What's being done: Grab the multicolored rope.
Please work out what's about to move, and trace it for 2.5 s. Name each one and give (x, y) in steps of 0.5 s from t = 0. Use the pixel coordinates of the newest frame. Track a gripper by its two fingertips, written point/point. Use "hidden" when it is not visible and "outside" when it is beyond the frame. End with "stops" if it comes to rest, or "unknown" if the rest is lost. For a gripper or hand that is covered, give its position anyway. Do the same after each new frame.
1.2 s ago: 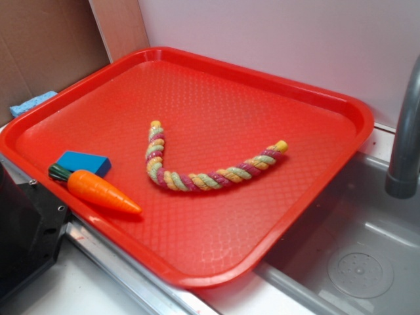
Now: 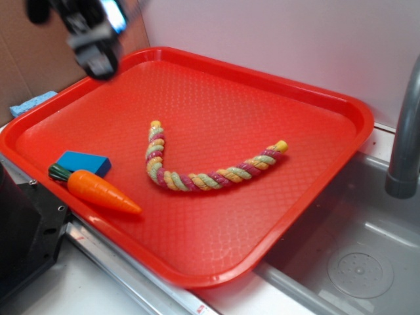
multicolored twisted rope: (196, 180) (196, 180) (196, 180) (193, 176) (182, 158) (150, 76)
robot's right gripper: (117, 29)/(116, 60) (188, 111)/(176, 148) (200, 163)/(188, 203) (196, 181)/(191, 204) (176, 164)/(175, 181) (150, 56)/(162, 65)

